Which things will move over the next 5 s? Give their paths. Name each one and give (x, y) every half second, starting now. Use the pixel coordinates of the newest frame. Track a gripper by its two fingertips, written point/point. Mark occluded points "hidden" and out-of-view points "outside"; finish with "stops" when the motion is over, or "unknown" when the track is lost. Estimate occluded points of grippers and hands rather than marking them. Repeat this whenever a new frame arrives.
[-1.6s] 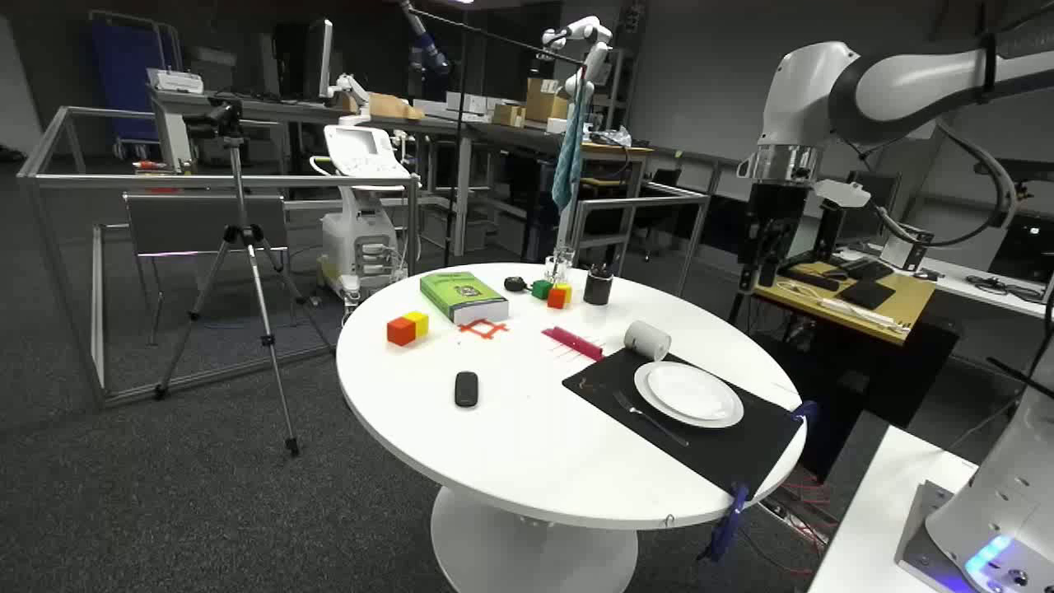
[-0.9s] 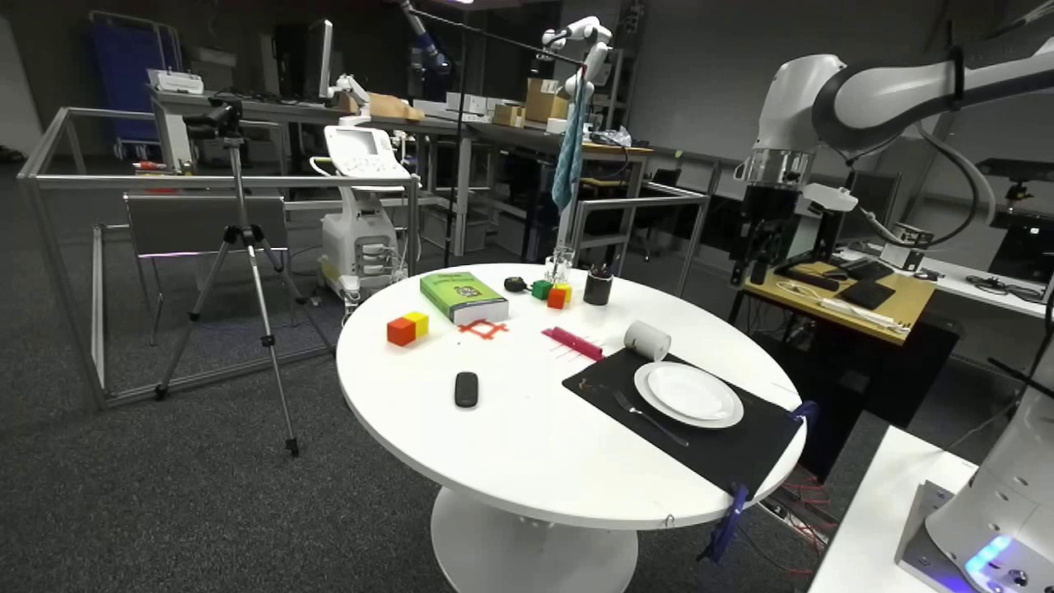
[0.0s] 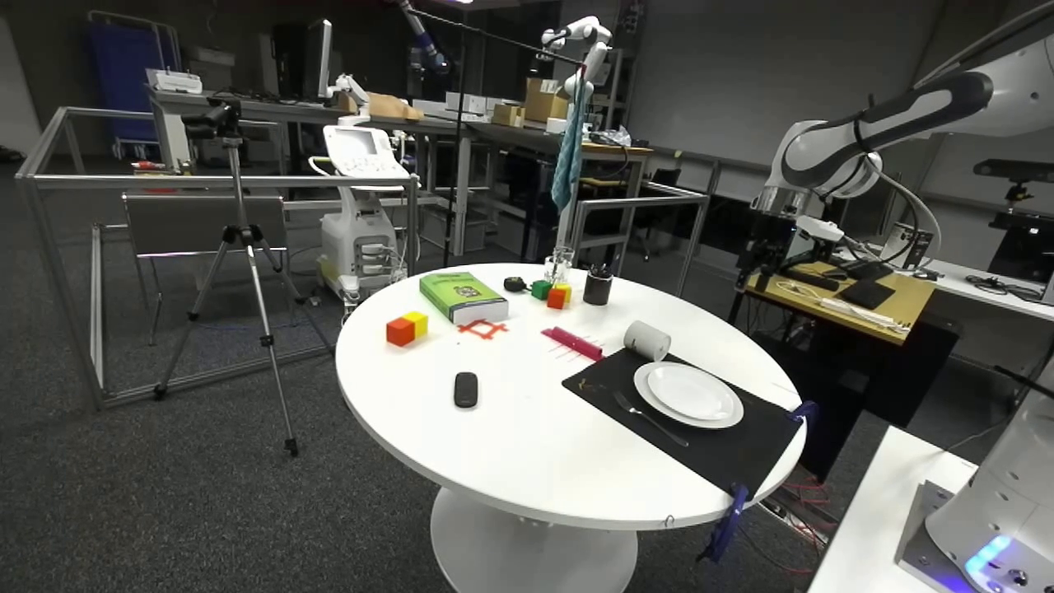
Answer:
gripper: (758, 291)/(739, 291) (756, 290)/(738, 291) (731, 293)/(711, 289) (711, 297)/(695, 297) (696, 304)/(680, 304) (694, 307)/(679, 308) (687, 320)/(671, 322) (677, 319)/(662, 322) (676, 319)/(660, 322) (674, 323)/(659, 327) (673, 330)/(658, 334)

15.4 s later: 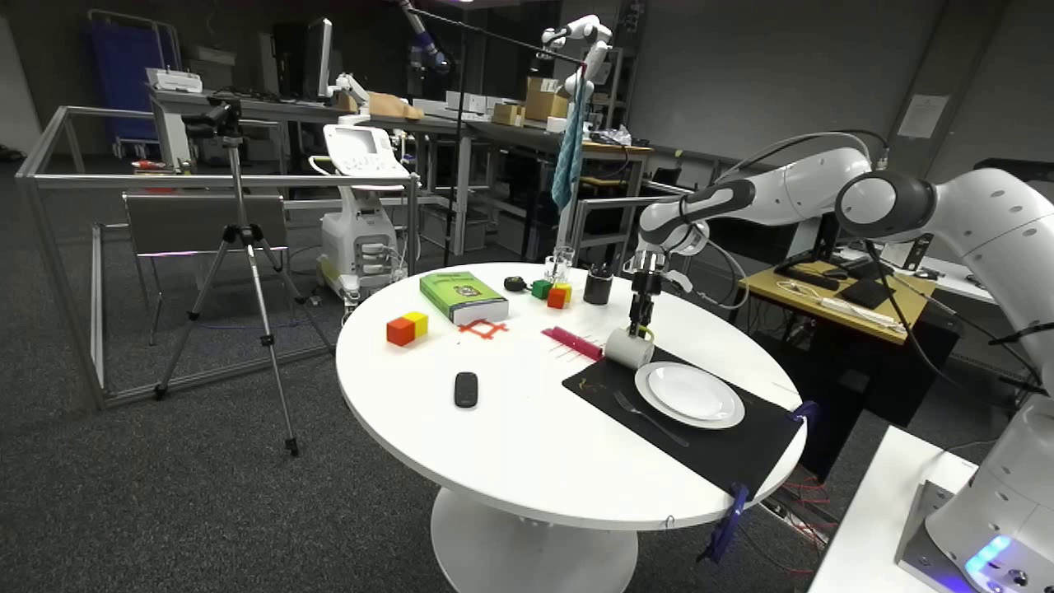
white mug with yellow interior: (629, 348) (628, 349) (627, 349) (626, 349) (626, 349) (625, 342) (633, 318) (659, 318) (684, 318) (701, 316) (706, 311)
gripper: (640, 339)/(633, 338) (637, 331)/(629, 329) (635, 330)/(629, 327) (633, 334)/(631, 333) (632, 334)/(631, 333) (633, 327)/(631, 326) (640, 298)/(639, 297) (670, 290)/(670, 290) (696, 296)/(698, 296) (711, 302)/(714, 301) (715, 299)/(720, 298)

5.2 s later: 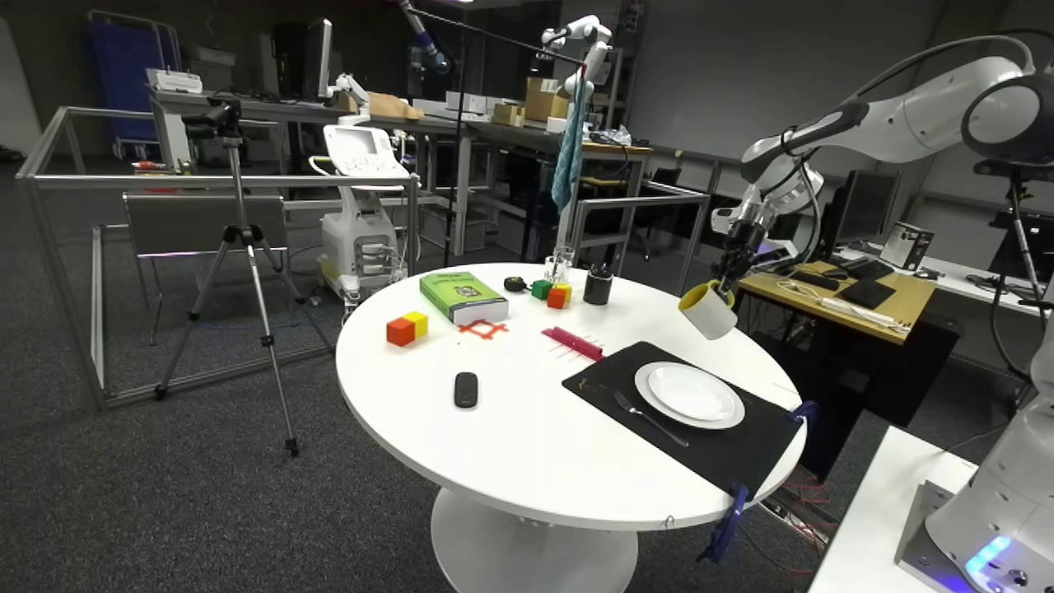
white mug with yellow interior: (708, 310) (705, 305) (702, 301) (702, 306) (702, 306) (702, 306) (700, 312) (697, 321) (694, 323) (683, 328) (687, 331)
gripper: (716, 296)/(721, 295) (714, 291)/(720, 291) (711, 288)/(718, 289) (710, 293)/(716, 293) (710, 293)/(716, 293) (710, 293)/(716, 293) (709, 295)/(716, 296) (705, 308)/(712, 309) (700, 311)/(707, 310) (689, 316)/(696, 316) (682, 318)/(690, 319)

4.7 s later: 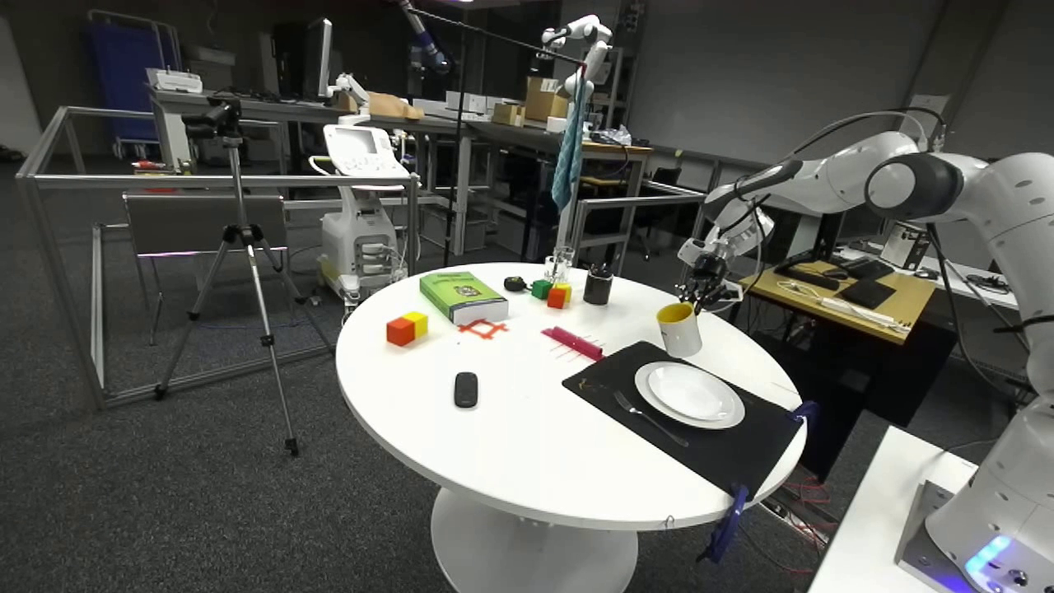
white mug with yellow interior: (679, 329) (691, 332) (703, 334) (734, 340) (715, 347) (706, 355) (699, 365) (697, 366) (698, 367) (702, 372) (707, 377)
gripper: (685, 317)/(692, 318) (682, 318)/(690, 319) (700, 321)/(708, 322) (729, 327)/(737, 327) (711, 333)/(719, 333) (705, 338)/(713, 339) (699, 348)/(707, 349) (695, 350)/(703, 352) (694, 351)/(702, 352) (704, 357)/(712, 358) (705, 366)/(712, 366)

